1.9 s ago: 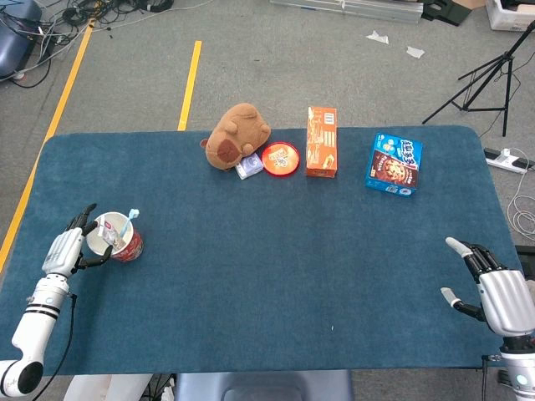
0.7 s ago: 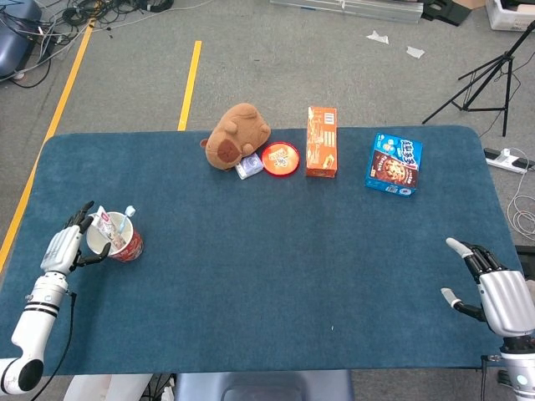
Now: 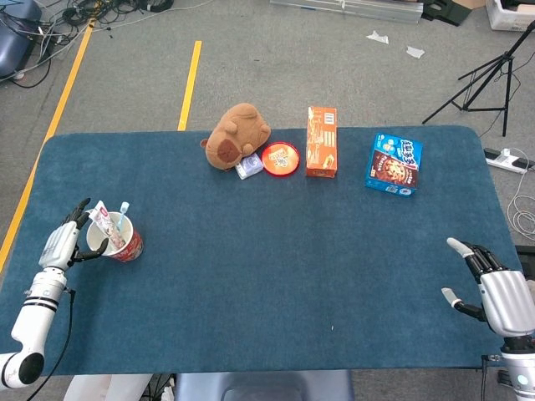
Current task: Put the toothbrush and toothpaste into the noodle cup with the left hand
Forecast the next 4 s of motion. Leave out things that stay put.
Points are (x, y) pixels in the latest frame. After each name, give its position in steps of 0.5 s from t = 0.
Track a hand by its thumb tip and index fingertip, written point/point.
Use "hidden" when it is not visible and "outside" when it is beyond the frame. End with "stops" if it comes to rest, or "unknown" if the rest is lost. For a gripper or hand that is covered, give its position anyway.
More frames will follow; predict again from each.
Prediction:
left robot hand: (107, 238)/(95, 211) (104, 239)/(93, 212) (102, 240)/(91, 212) (97, 241)/(88, 214) (91, 243)/(86, 217) (79, 246)/(75, 217) (68, 251)/(65, 220) (72, 265)/(73, 230) (74, 276)/(78, 240)
right robot hand: (443, 289)/(448, 239) (442, 289)/(447, 239) (442, 289)/(447, 239) (442, 289)/(446, 239) (441, 289)/(446, 240) (442, 289)/(446, 239) (444, 289)/(448, 239) (450, 285)/(452, 236) (458, 281)/(460, 231)

